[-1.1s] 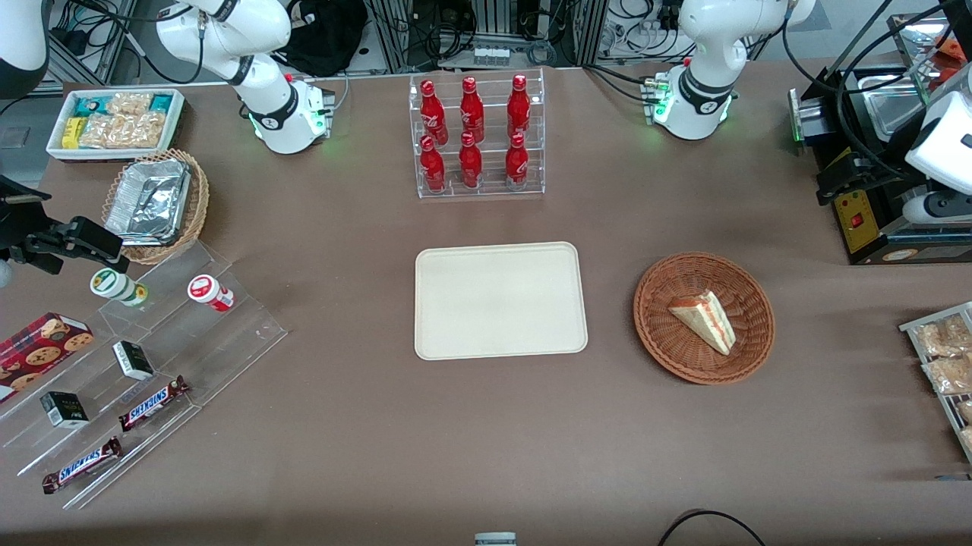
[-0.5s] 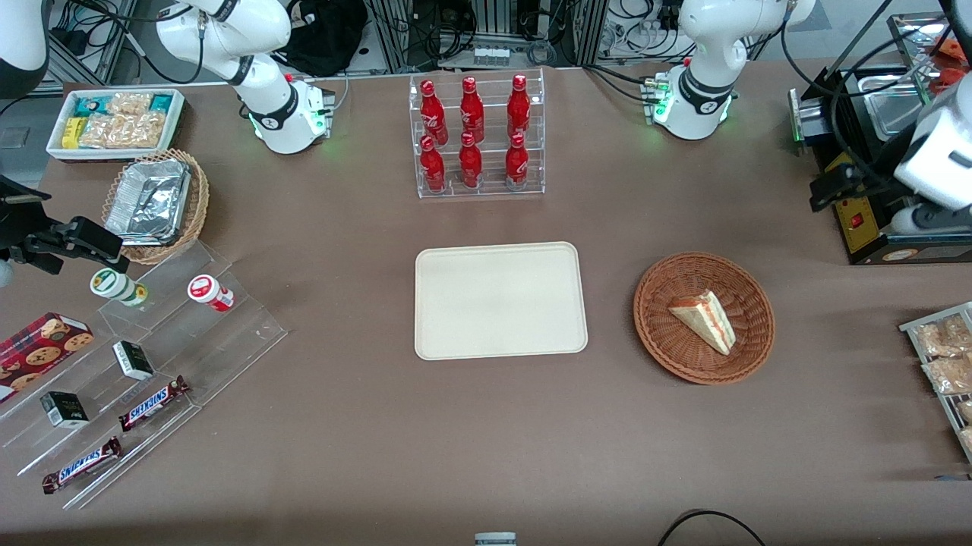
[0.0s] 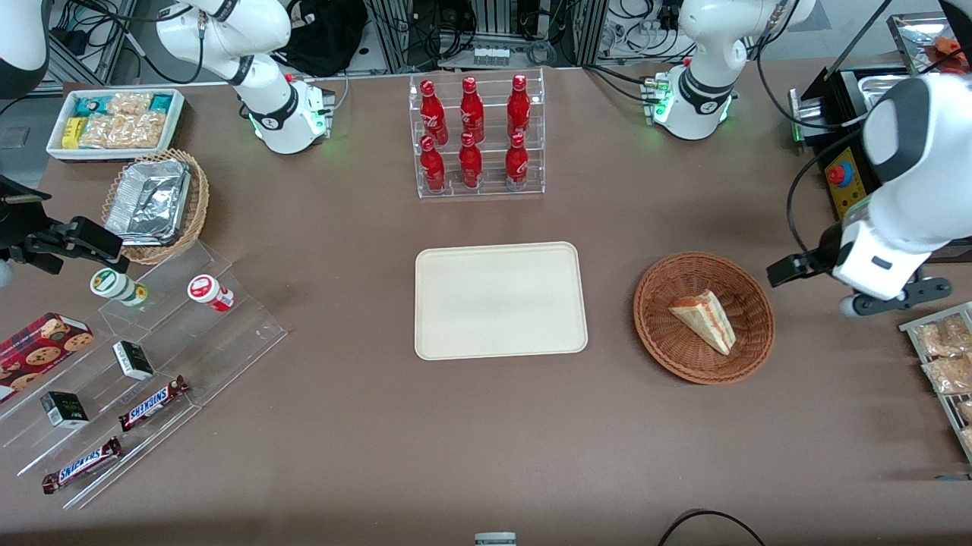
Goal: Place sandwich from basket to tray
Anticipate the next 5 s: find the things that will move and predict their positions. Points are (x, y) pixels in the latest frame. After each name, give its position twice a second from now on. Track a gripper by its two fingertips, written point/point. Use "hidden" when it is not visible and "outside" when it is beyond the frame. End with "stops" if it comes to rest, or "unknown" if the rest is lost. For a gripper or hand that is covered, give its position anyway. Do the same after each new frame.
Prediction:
triangular sandwich: (705, 320) (705, 320) (705, 320) (705, 320) (717, 314) (709, 302) (619, 292) (540, 284) (526, 291) (512, 298) (504, 302)
gripper: (773, 282)/(824, 269) (728, 308)/(763, 283) (701, 319)/(727, 289) (694, 321)/(717, 291) (700, 312)/(709, 302) (728, 289)/(735, 283) (605, 264)/(613, 261) (526, 259)/(533, 258) (503, 276)/(509, 276) (501, 283)/(507, 282) (491, 285)/(521, 281)

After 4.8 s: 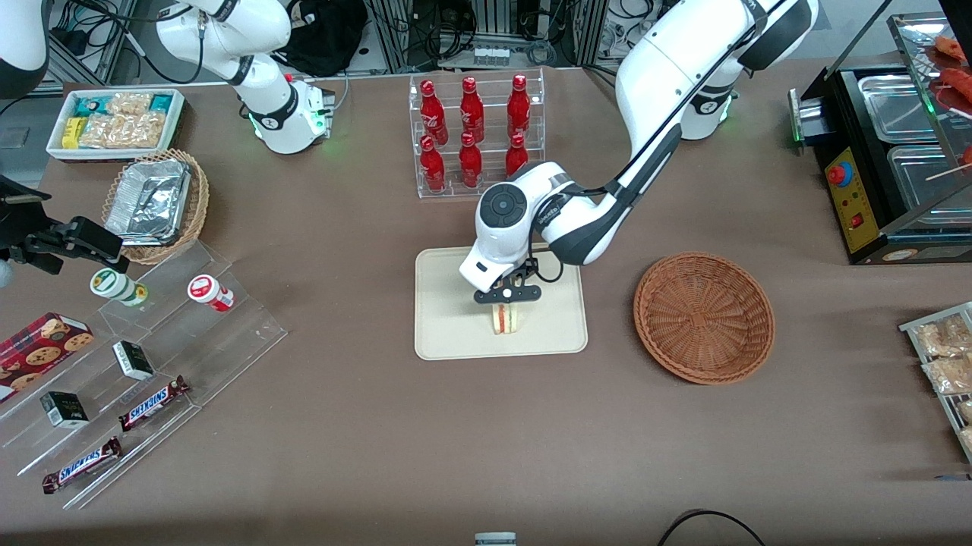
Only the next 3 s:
gripper: (496, 283)/(511, 282) (500, 288)/(543, 274) (632, 273)/(677, 242) (745, 240)/(799, 213) (797, 221)/(857, 204) (808, 216)/(867, 201) (820, 199)/(885, 194)

